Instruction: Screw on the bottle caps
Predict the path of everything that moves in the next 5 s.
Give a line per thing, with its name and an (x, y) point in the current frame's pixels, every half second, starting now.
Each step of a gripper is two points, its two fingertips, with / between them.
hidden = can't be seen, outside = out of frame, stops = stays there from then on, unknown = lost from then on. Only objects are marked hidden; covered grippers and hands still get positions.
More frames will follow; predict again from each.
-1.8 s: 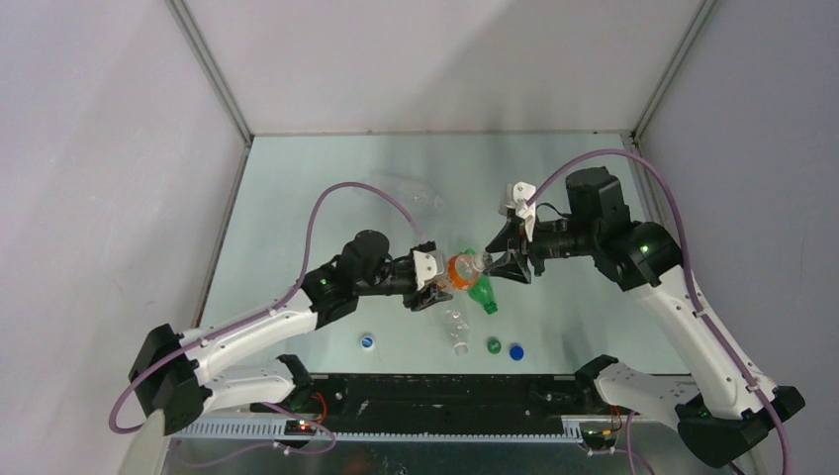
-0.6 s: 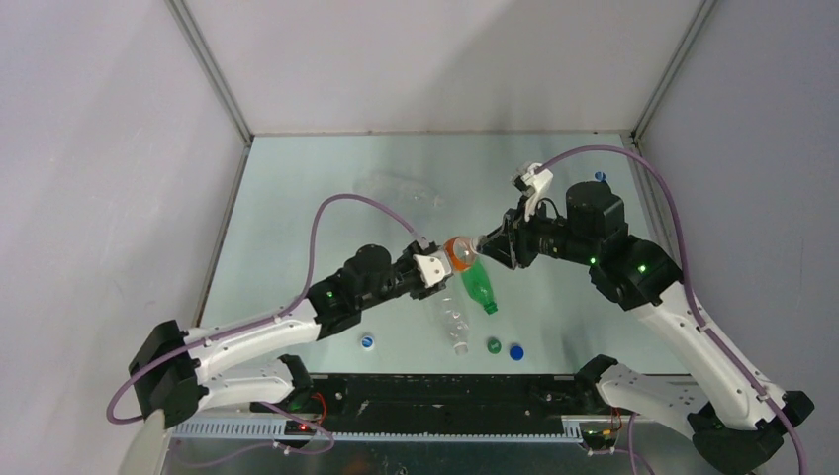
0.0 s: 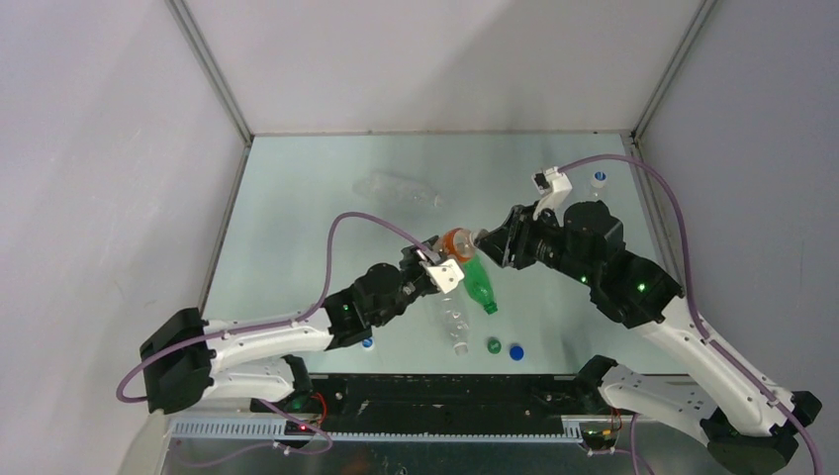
orange-labelled bottle: (443, 252) (440, 248) (449, 284) (450, 290) (450, 289) (447, 270) (447, 258) (447, 247) (448, 267) (451, 290) (451, 291)
white bottle cap: (481, 239) (472, 234) (484, 279) (486, 285) (485, 282) (480, 260) (480, 244) (478, 227) (481, 254) (488, 276) (488, 278)
robot's left gripper: (439, 239)/(452, 258) (428, 245)/(438, 266) (438, 280)/(439, 303) (443, 285)/(442, 308) (444, 284)/(443, 307) (445, 263)/(451, 285) (442, 244)/(454, 264) (443, 243)/(456, 262) (445, 268)/(449, 290) (451, 285)/(450, 308) (451, 287)/(450, 310)
robot's right gripper: (476, 241)/(488, 237) (493, 276)/(507, 242) (490, 284)/(491, 253) (487, 295)/(486, 270) (485, 289)/(484, 274) (474, 261)/(480, 252) (474, 238)/(483, 233) (473, 245)/(494, 232) (500, 266)/(510, 237) (491, 283)/(491, 262) (489, 287)/(488, 270)

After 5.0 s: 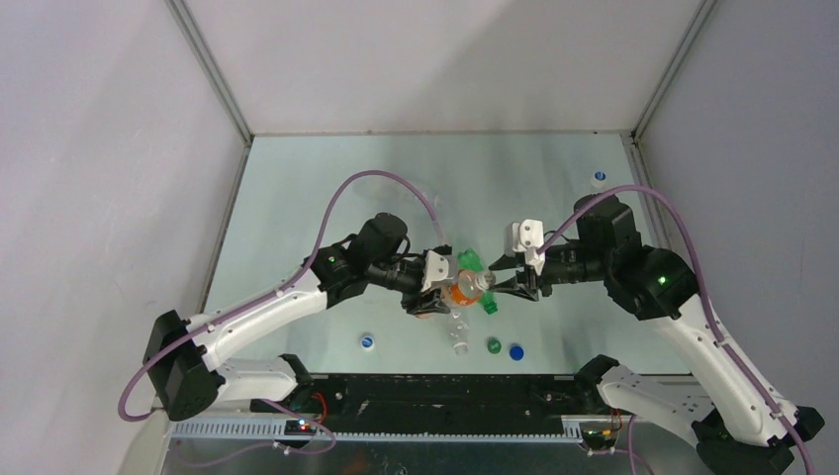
orange-labelled bottle: (451, 291) (451, 291) (450, 276) (450, 274) (450, 272) (451, 283) (449, 296) (446, 282) (447, 280) (449, 283) (450, 286)
robot's left gripper: (452, 287)/(450, 310) (452, 288)/(450, 310) (449, 273)/(451, 296) (438, 246)/(447, 266) (433, 255)/(440, 276) (449, 286)/(446, 308) (449, 293)/(445, 315) (447, 282)/(446, 304) (436, 248)/(445, 268) (440, 265)/(443, 288) (446, 284)/(445, 307)
robot's right gripper: (489, 287)/(488, 270) (487, 288)/(486, 270) (483, 272)/(486, 260) (483, 252)/(491, 249) (490, 261)/(506, 238) (492, 292)/(495, 264) (486, 297)/(486, 279) (481, 285)/(485, 272) (477, 259)/(490, 253) (489, 281)/(497, 252) (487, 293)/(488, 271)

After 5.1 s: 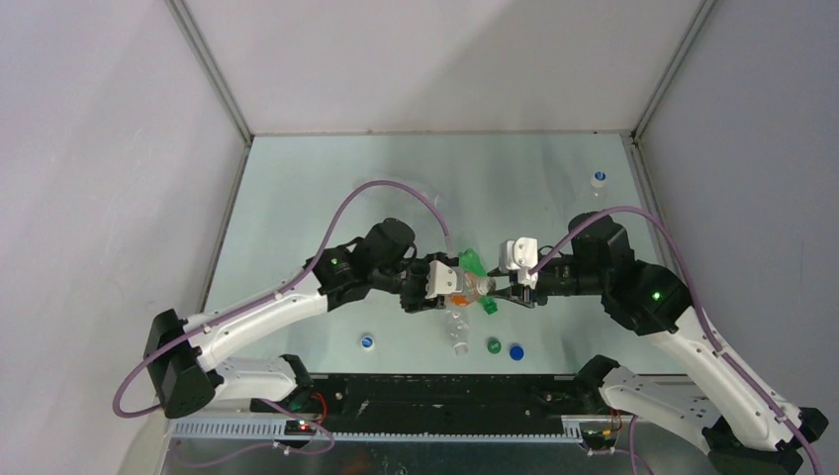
orange-labelled bottle: (451, 287) (443, 276) (434, 260) (442, 267) (448, 284) (445, 277) (439, 260) (439, 251) (446, 271) stops
white bottle cap: (489, 285) (483, 274) (476, 260) (479, 265) (486, 281) (483, 276) (476, 260) (472, 247) (480, 268) stops
robot's left gripper: (447, 283)/(446, 306) (441, 269)/(444, 291) (428, 245)/(437, 265) (438, 262)/(440, 285) (443, 280)/(442, 303) (444, 278)/(444, 301) (431, 240)/(440, 259) (430, 241)/(436, 263) (441, 267)/(441, 290) stops
robot's right gripper: (487, 291)/(487, 276) (481, 274)/(486, 263) (479, 254)/(487, 251) (487, 274)/(495, 245) (484, 289)/(485, 267) (481, 284)/(482, 272) (475, 255)/(482, 252) (485, 254)/(498, 230) (481, 277)/(484, 252) (479, 279)/(479, 262) (477, 280)/(477, 267)

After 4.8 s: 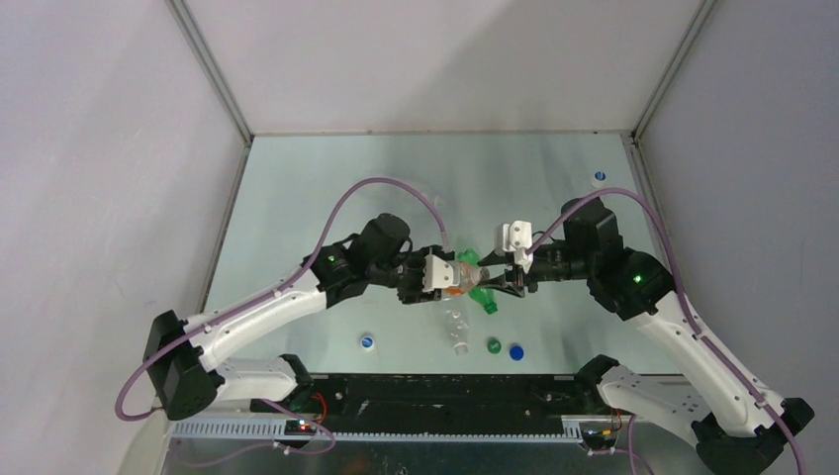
orange-labelled bottle: (447, 278) (441, 267) (437, 252) (443, 248) (454, 256) (471, 254) (534, 231) (596, 245) stops
white bottle cap: (484, 274) (476, 265) (475, 248) (479, 238) (484, 238) (496, 230) (553, 206) (616, 215) stops
robot's left gripper: (442, 273)/(441, 296) (438, 264)/(440, 286) (431, 237)/(442, 255) (441, 241)/(453, 260) (454, 250)/(464, 270) (451, 238)/(472, 273) (394, 213)/(427, 241) (315, 213)/(358, 225) (315, 215)/(357, 227) (315, 215)/(357, 227) (301, 213)/(345, 224)
robot's right gripper: (477, 283)/(477, 265) (474, 267)/(476, 256) (477, 240)/(485, 238) (473, 233)/(490, 217) (467, 234)/(480, 219) (468, 230)/(475, 221) (545, 198)/(558, 195) (619, 205)/(631, 208) (614, 208)/(626, 210) (603, 207)/(630, 212) (612, 200)/(660, 209)

